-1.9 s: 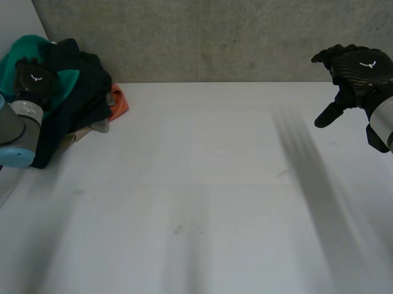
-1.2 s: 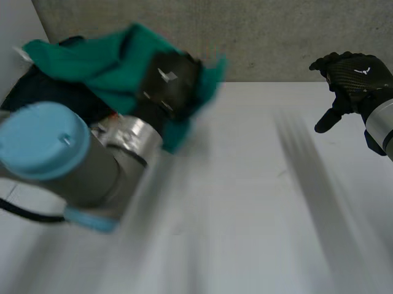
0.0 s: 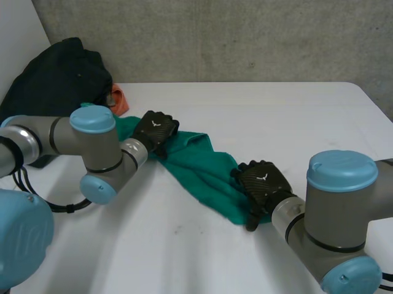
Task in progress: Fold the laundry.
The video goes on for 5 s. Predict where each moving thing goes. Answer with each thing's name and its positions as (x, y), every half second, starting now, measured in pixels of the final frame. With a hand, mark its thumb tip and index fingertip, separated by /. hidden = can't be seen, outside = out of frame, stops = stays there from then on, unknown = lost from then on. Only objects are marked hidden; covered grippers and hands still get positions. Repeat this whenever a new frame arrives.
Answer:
green towel: (187, 165) (189, 165) (174, 161) (193, 115) (222, 135) (235, 170) (233, 173) (222, 145) (208, 75) (209, 162) (207, 165)
left robot hand: (165, 157)/(177, 127) (154, 134)/(170, 109) (144, 122)/(161, 94) (128, 75)/(141, 48) (130, 126)/(140, 103) (133, 158)/(146, 134) (129, 135)/(142, 110) (120, 124)/(135, 97) outside (119, 187)/(131, 163) (115, 208)/(124, 173)
right robot hand: (251, 228)/(233, 174) (267, 199)/(254, 149) (235, 200)/(229, 156) (257, 114)/(251, 81) (295, 138)/(276, 100) (307, 188)/(292, 138) (307, 219)/(292, 183) (305, 212)/(298, 193) outside (309, 194)/(297, 167) (307, 198)/(295, 170)

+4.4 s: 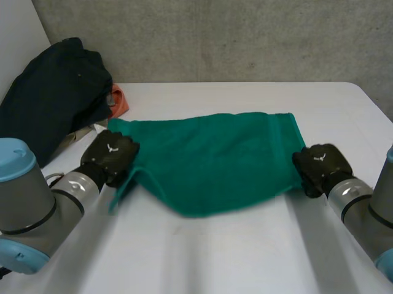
green towel: (210, 161) (207, 165) (207, 165) (207, 165) (210, 164) (214, 159) (214, 153) (226, 158) (231, 106) (228, 148) (225, 177)
left robot hand: (120, 183)/(134, 160) (112, 207)/(122, 171) (127, 211)/(133, 178) (132, 200)/(135, 175) (111, 173)/(115, 154) (85, 143)/(90, 126) (74, 134)/(82, 118) (78, 186)/(93, 160) (90, 72)/(100, 49) (85, 165)/(103, 139) (87, 223)/(109, 198)
right robot hand: (309, 194)/(297, 167) (307, 197)/(295, 169) (308, 201)/(294, 172) (310, 203)/(296, 173) (312, 211)/(298, 175) (309, 214)/(296, 179) (314, 196)/(303, 175) (384, 171)/(361, 145) (380, 72)/(366, 46) (382, 156)/(362, 129) (376, 209)/(352, 184)

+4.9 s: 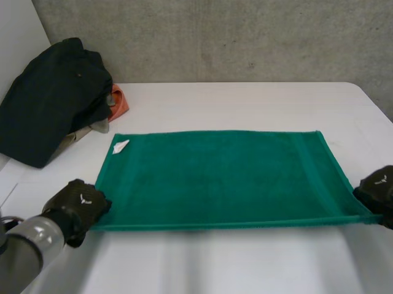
green towel: (225, 181) (226, 161) (227, 158) (227, 160) (229, 160) (230, 160) (236, 161) (234, 164) (231, 167) (228, 169) (204, 164)
left robot hand: (81, 239)/(106, 211) (111, 162)/(123, 143) (121, 131)/(132, 98) (120, 147)/(132, 97) (115, 151)/(126, 94) (113, 153)/(123, 95) (112, 154)/(123, 97) (133, 155)/(146, 98) (159, 157)/(175, 100) (186, 164)/(205, 111) (125, 145)/(136, 84)
right robot hand: (384, 223)/(358, 196) (342, 155)/(329, 136) (329, 142)/(318, 109) (336, 170)/(326, 140) outside (353, 175)/(340, 141) (368, 171)/(358, 152) (343, 176)/(331, 151) (306, 183)/(292, 146) (292, 195)/(279, 165) (198, 179)/(172, 152)

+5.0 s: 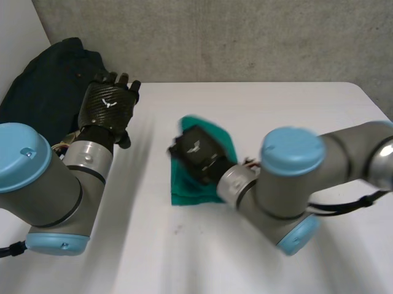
green towel: (204, 164) (201, 171) (199, 172) (198, 172) (199, 171) (224, 160) (284, 140) (346, 130) (371, 126) stops
dark navy shorts: (55, 101) (55, 101) (55, 101) (55, 101) (55, 101) (55, 101) (55, 101) (55, 101) (58, 99) (63, 95) (91, 108)
left robot hand: (125, 145)/(136, 84) (178, 170)/(192, 116) (182, 171)/(212, 114) (185, 171)/(229, 112) (185, 173)/(230, 115) (185, 176)/(229, 118) (184, 178)/(229, 120) (184, 180)/(229, 121) (153, 156)/(185, 104) (102, 115)/(114, 75) (75, 93)/(78, 60)
right robot hand: (198, 179)/(172, 152) (226, 173)/(209, 125) (230, 190)/(217, 142) (229, 202)/(220, 158) (218, 198)/(212, 165) (248, 180)/(242, 149) (286, 149)/(284, 126) outside outside outside (322, 159)/(303, 104)

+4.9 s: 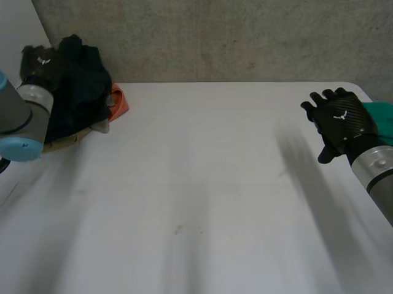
dark navy shorts: (66, 92) (188, 174) (237, 207) (237, 207) (226, 155) (207, 68) (197, 65) (200, 141) (197, 138) (201, 149) (218, 182)
left robot hand: (60, 83)/(56, 52) (134, 136)/(162, 91) (147, 156)/(171, 112) (142, 157)/(153, 130) outside outside outside (132, 187)/(148, 162) (131, 154)/(146, 128) (129, 170)/(145, 143) (131, 210)/(147, 175)
right robot hand: (322, 160)/(303, 105) (324, 157)/(303, 102) (292, 149)/(271, 102) (265, 141)/(251, 109) outside outside outside (279, 197)/(261, 165) (272, 195)/(254, 154) (279, 198)/(264, 171) (313, 230)/(288, 200)

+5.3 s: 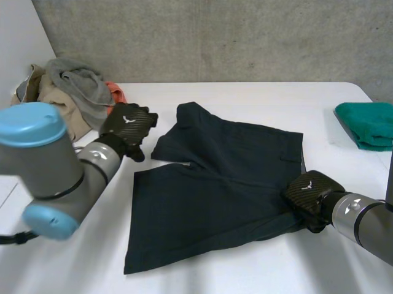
dark navy shorts: (216, 187) (217, 189) (217, 192) (219, 195) (224, 198) (229, 201) (231, 192) (230, 176) (232, 164) (244, 170) (229, 174)
left robot hand: (141, 159)/(155, 117) (151, 160)/(165, 137) (145, 159)/(158, 133) (144, 173)/(158, 138) (148, 213)/(166, 178) (152, 252)/(174, 217) (154, 241)/(175, 201) (154, 196)/(173, 149) (154, 159)/(170, 105) (148, 154)/(161, 96) (155, 132)/(165, 71)
right robot hand: (313, 229)/(286, 197) (318, 231)/(291, 200) (322, 226)/(296, 195) (319, 221)/(293, 190) (326, 228)/(298, 198) (334, 236)/(304, 205) (329, 228)/(302, 194) (316, 210)/(297, 171) (305, 189)/(291, 148) (307, 157)/(287, 129) (251, 150)/(219, 113)

